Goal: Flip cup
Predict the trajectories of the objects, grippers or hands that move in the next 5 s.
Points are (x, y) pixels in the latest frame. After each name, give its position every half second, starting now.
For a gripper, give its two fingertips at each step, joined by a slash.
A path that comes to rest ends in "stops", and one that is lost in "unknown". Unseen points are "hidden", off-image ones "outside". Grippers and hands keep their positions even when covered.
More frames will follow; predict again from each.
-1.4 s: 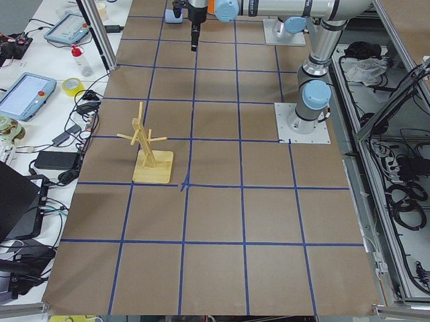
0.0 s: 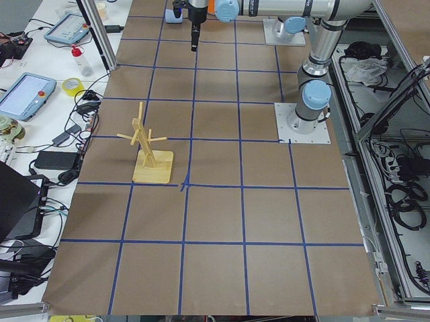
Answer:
light blue cup: (173, 17) (173, 17) (173, 17) (173, 17) (173, 16) (172, 15) (170, 13) (169, 13) (171, 34) (174, 54) (179, 65)
robot's right gripper: outside (185, 0)/outside (175, 9)/outside (173, 16)/(175, 7) (175, 19)/(177, 10) (176, 23)/(178, 14) (175, 21)/(176, 13) (171, 19)/(169, 10) (173, 38)/(165, 30) (182, 56)/(171, 51) (187, 68)/(175, 65)

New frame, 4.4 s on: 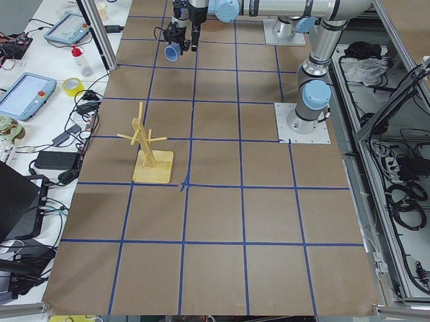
light blue cup: (173, 52) (178, 63) (182, 71) (184, 74) (185, 77) (186, 78) (186, 78) (187, 78) hidden hidden hidden
robot's left gripper: (194, 52)/(194, 40) (194, 52)/(194, 40) (194, 52)/(194, 40) (194, 52)/(194, 40) (194, 52)/(194, 40) (193, 53)/(195, 41) (190, 57)/(193, 45) (185, 68)/(188, 53) (182, 83)/(183, 67) stops
robot's right gripper: (181, 54)/(170, 48) (187, 66)/(174, 63) (189, 72)/(177, 71) (191, 76)/(179, 75) (192, 77)/(179, 76) (193, 72)/(178, 70) (185, 45)/(170, 40) (187, 17)/(177, 10) outside outside outside

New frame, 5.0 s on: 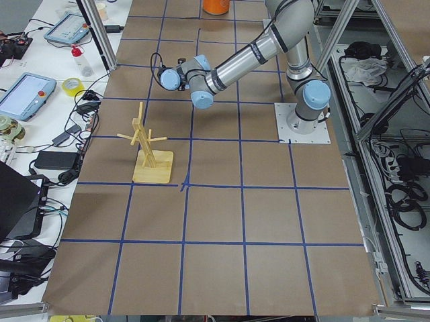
light blue cup: hidden hidden hidden (187, 77) (178, 78) (169, 79) (161, 80) (158, 91) (156, 102) (155, 106) (155, 108)
robot's left gripper: (185, 83)/(185, 65) (184, 81)/(185, 65) (184, 77)/(184, 63) (184, 71)/(184, 67) (183, 68)/(183, 67) (172, 63)/(172, 62) (160, 74)/(160, 73) (158, 93)/(158, 92) (158, 97)/(159, 97) (154, 96)/(154, 95) (156, 100)/(156, 100)

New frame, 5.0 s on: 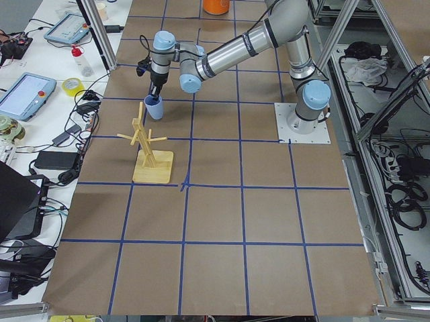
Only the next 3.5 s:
robot's left gripper: (155, 100)/(156, 99) (158, 101)/(158, 100) (158, 103)/(161, 97) (161, 88)/(167, 76) (179, 65)/(184, 52) (189, 59)/(194, 46) (190, 54)/(191, 41) (190, 50)/(190, 37)

